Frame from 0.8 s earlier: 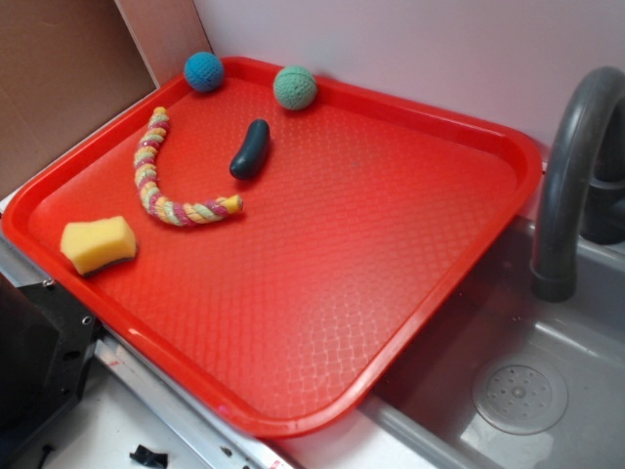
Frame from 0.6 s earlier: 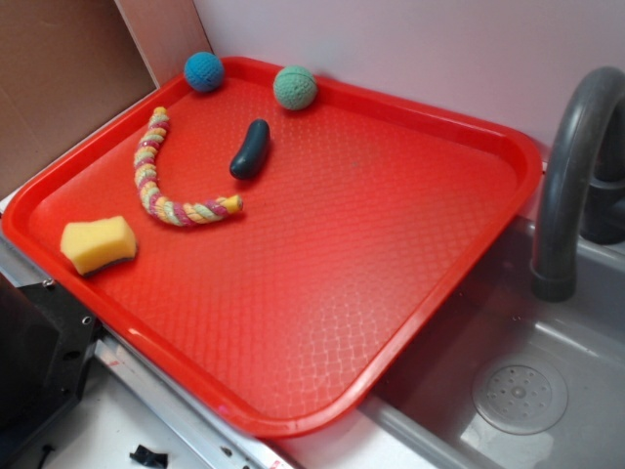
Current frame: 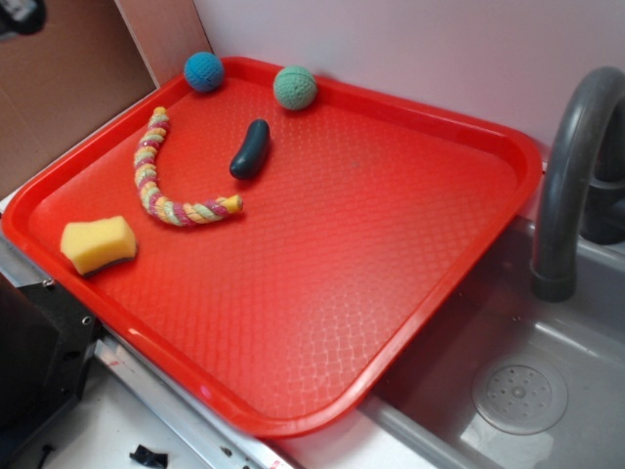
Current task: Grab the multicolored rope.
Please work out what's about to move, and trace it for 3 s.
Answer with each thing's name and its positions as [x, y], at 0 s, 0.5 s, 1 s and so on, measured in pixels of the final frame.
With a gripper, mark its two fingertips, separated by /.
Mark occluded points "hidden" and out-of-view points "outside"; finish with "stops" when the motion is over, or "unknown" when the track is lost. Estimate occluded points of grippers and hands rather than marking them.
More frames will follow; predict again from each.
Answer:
multicolored rope: [152, 188] [152, 188] [152, 188] [152, 188] [156, 180] [165, 163] [175, 145]
robot's right gripper: outside/[27, 18] [11, 76]/[92, 43] [54, 141]/[117, 100] [102, 185]/[159, 147] [137, 193]/[188, 165] [150, 186]/[176, 172] [171, 110]/[199, 105]

